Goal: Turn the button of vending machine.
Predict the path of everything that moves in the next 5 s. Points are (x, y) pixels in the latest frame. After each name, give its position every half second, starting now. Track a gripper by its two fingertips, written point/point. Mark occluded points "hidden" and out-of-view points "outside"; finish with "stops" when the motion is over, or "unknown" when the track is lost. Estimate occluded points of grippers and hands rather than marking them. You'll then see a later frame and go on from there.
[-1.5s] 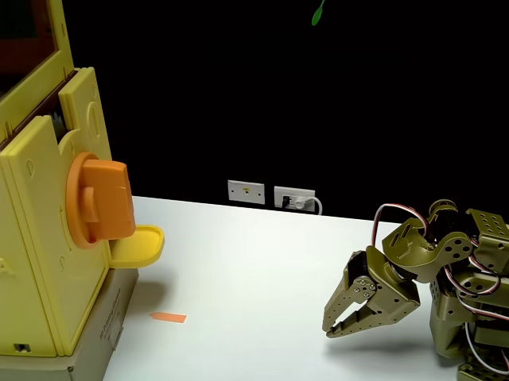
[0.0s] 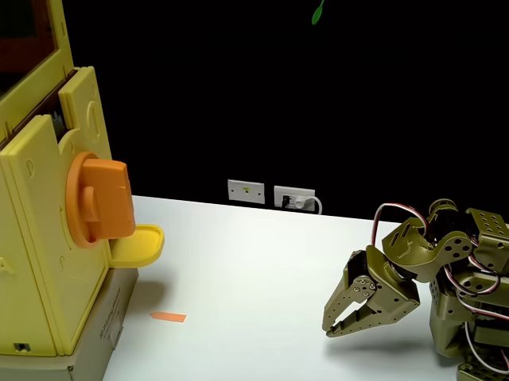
gripper: (328, 335)/(328, 335) (319, 328)/(319, 328) (306, 324)/(306, 324) (273, 211)/(273, 211) (248, 209)/(248, 209) (247, 204)/(248, 206) (195, 226)/(191, 238) (154, 204)/(143, 216) (135, 190)/(119, 200) (117, 190)/(103, 198) (115, 190)/(111, 193)

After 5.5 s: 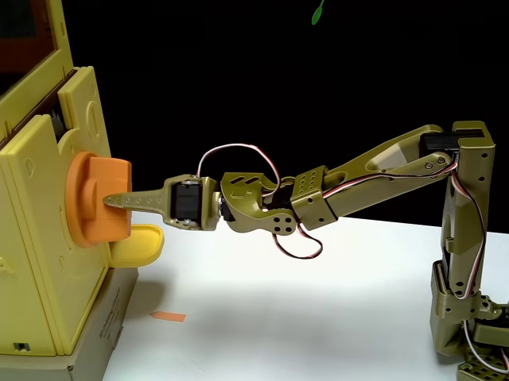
gripper: (113, 197)/(110, 196) (108, 201)/(109, 191) (110, 197)/(113, 194) (111, 203)/(121, 192) (165, 220)/(166, 197) (169, 197)/(149, 191) (150, 194)/(125, 215) (121, 177)/(103, 188) (112, 188)/(106, 192) (111, 193)/(108, 195) (113, 195)/(112, 186)

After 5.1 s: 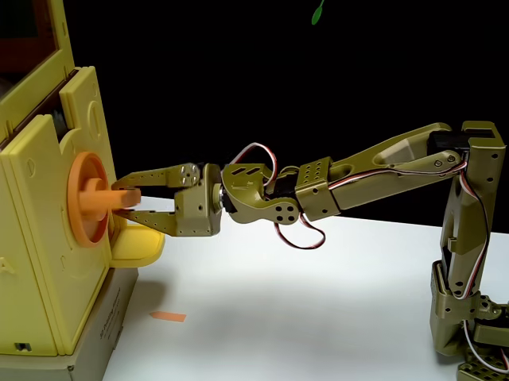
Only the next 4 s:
gripper: (113, 195)/(113, 184) (116, 188)/(120, 184) (118, 190)/(122, 185) (127, 181)/(140, 163) (204, 167)/(207, 141) (251, 223)/(252, 213) (261, 244)/(260, 236) (289, 301)/(289, 301) (330, 335)/(330, 335)

